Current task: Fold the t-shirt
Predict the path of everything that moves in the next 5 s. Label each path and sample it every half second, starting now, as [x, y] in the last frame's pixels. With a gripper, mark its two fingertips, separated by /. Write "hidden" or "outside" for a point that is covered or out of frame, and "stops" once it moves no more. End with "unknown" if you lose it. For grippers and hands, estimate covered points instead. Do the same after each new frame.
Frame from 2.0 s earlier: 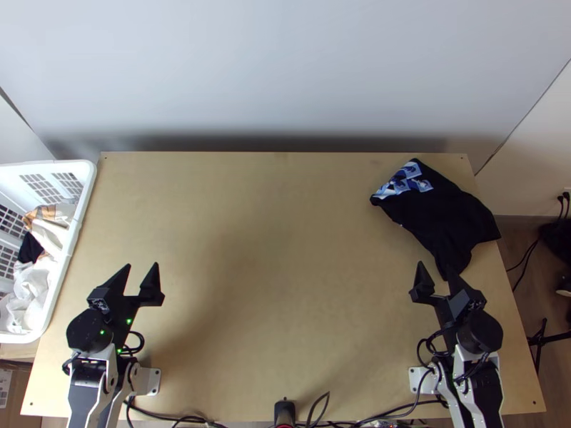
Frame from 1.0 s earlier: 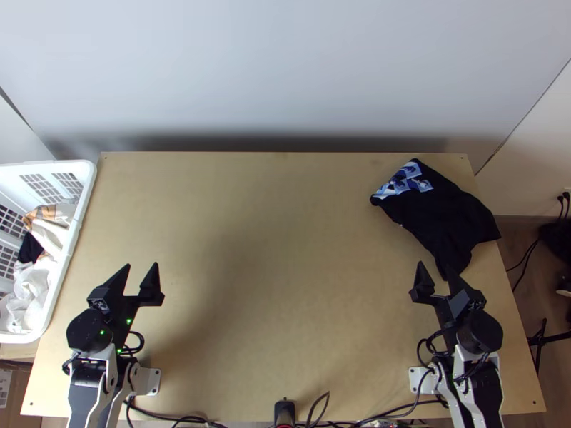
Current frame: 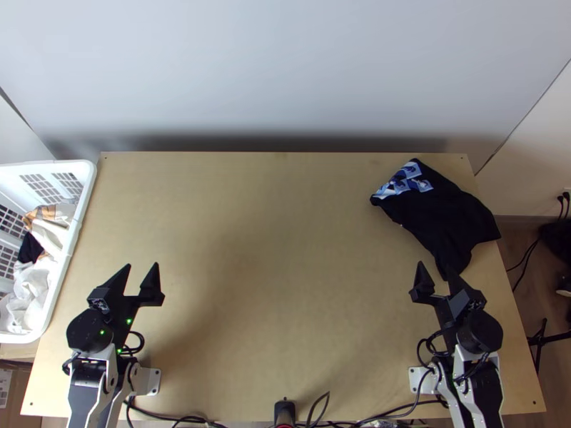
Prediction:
robot's left gripper: [137, 267]/[166, 268] [137, 267]/[166, 268] [138, 267]/[166, 268] [129, 263]/[159, 263] [50, 212]/[88, 202] outside/[11, 166] outside/[13, 199] outside/[12, 225] [18, 242]/[40, 221] [46, 242]/[66, 225] [46, 225]/[46, 225]

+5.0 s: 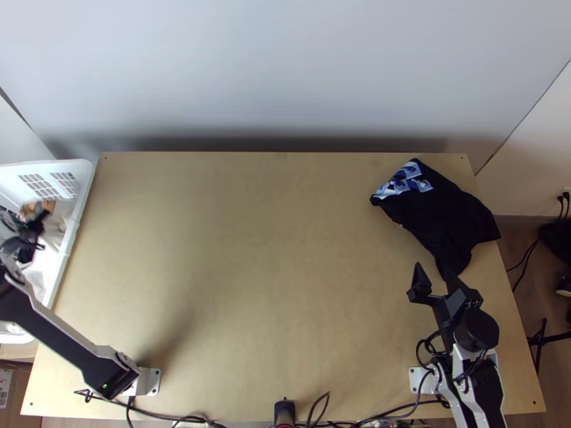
white printed t-shirt: [46, 226] [41, 172] [190, 226] [203, 255] [205, 256] [209, 257] [209, 257] [209, 257] [209, 257] [209, 257] [214, 256]
robot's left gripper: [46, 225]/[46, 225] [19, 146]/[19, 146] [179, 204]/[179, 204] [262, 255]/[262, 255] [297, 260]/[316, 271] [219, 199]/[243, 201] [120, 221]/[148, 214] [95, 249]/[124, 239] stops
robot's right gripper: [414, 263]/[444, 267] [414, 262]/[444, 267] [415, 262]/[445, 267] [415, 262]/[445, 267] [414, 261]/[444, 265] [395, 256]/[425, 249] [326, 248]/[357, 227] [255, 301]/[265, 263] [242, 306]/[242, 269] [236, 292]/[238, 257] [252, 271]/[257, 240]

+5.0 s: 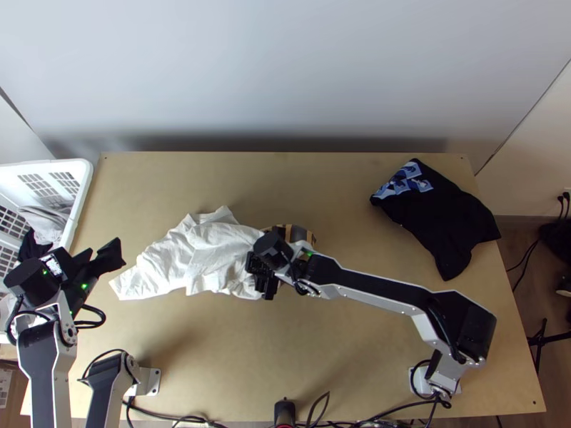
white printed t-shirt: [214, 256] [218, 256] [218, 256] [218, 256] [218, 256] [222, 256] [233, 254] [245, 253] [248, 248] [252, 233] [275, 251]
robot's left gripper: [97, 249]/[126, 240] [99, 250]/[127, 240] [100, 251]/[128, 242] [101, 252]/[129, 242] [102, 252]/[129, 242] [102, 253]/[129, 243] [105, 256]/[132, 246] [107, 256]/[135, 247] stops
robot's right gripper: [252, 271]/[257, 240] [259, 270]/[266, 236] [262, 279]/[267, 247] [258, 277]/[262, 246] [255, 275]/[259, 245] [257, 262]/[257, 261] [260, 224]/[261, 223] [273, 228]/[279, 213] [277, 225]/[278, 222] [274, 167]/[275, 166] [281, 198]/[297, 171]

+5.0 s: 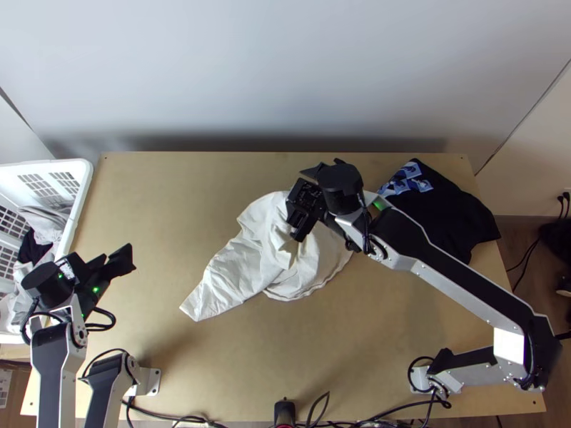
white printed t-shirt: [275, 251] [275, 256] [273, 257] [273, 257] [272, 256] [280, 254] [289, 252] [292, 253] [291, 255] [286, 236] [279, 205]
robot's left gripper: [111, 255]/[137, 245] [110, 252]/[137, 243] [111, 248]/[138, 239] [110, 248]/[137, 239] [109, 249]/[136, 240] [113, 248]/[140, 239] [164, 284]/[189, 280] [191, 286]/[215, 285] [214, 265]/[237, 265] [236, 270]/[255, 271] [247, 278]/[247, 278]
robot's right gripper: [281, 198]/[297, 171] [308, 229]/[318, 193] [343, 291]/[339, 255] [340, 300]/[335, 268] [319, 264]/[319, 259] [318, 206]/[318, 204] [326, 189]/[327, 187] [321, 195]/[322, 193] [315, 196]/[316, 194] [313, 195]/[314, 193] [314, 188]/[315, 187]

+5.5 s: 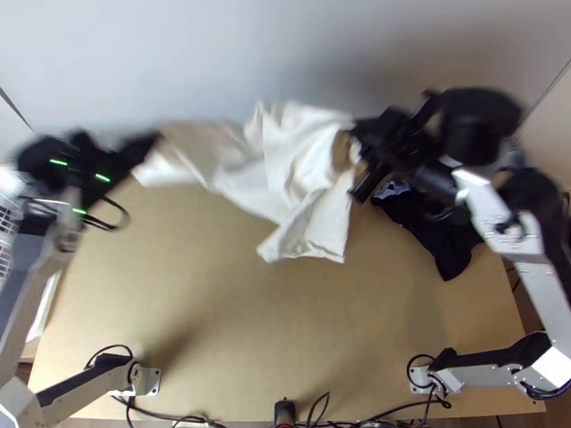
white printed t-shirt: [271, 173] [254, 148] [253, 195] [232, 239] [225, 280] [256, 281] [271, 276] [273, 271] [273, 269] stops
robot's left gripper: [163, 131]/[163, 131] [54, 90]/[54, 90] [43, 112]/[43, 112] [34, 130]/[34, 130] [21, 187]/[21, 187] [125, 189]/[125, 189] [167, 192]/[167, 192] [191, 191]/[191, 191] [199, 190]/[199, 190] stops
robot's right gripper: [346, 119]/[347, 117] [406, 109]/[408, 107] [389, 166]/[390, 164] [384, 251]/[385, 248] [391, 292]/[391, 288] [350, 258]/[350, 256] [342, 225]/[342, 224] [334, 197]/[351, 173] [326, 268]/[330, 234] [304, 264]/[304, 234] [299, 251]/[300, 231]

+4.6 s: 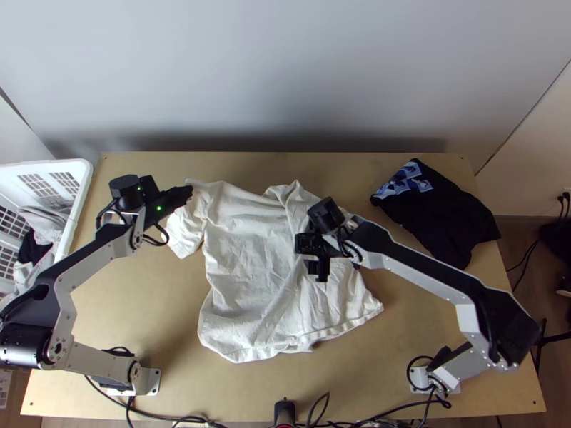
white printed t-shirt: [273, 269] [274, 265] [275, 260] [275, 258] [275, 258] [275, 258] [275, 258] [275, 258] [276, 251] [279, 232] [269, 218]
robot's left gripper: [198, 190]/[198, 190] [196, 189]/[196, 189] [187, 193]/[187, 193] [185, 199]/[185, 199] [187, 203]/[187, 203] [187, 203]/[187, 203] [188, 198]/[188, 198] [188, 197]/[188, 197] [180, 192]/[180, 192] [174, 177]/[174, 177] [147, 180]/[147, 180]
robot's right gripper: [302, 262]/[302, 234] [299, 244]/[300, 231] [352, 168]/[359, 162] [370, 174]/[396, 157] [314, 221]/[331, 196] [277, 330]/[269, 292] [241, 348]/[227, 312] [221, 363]/[208, 328] [225, 329]/[225, 328] [251, 244]/[251, 244] [314, 177]/[315, 177]

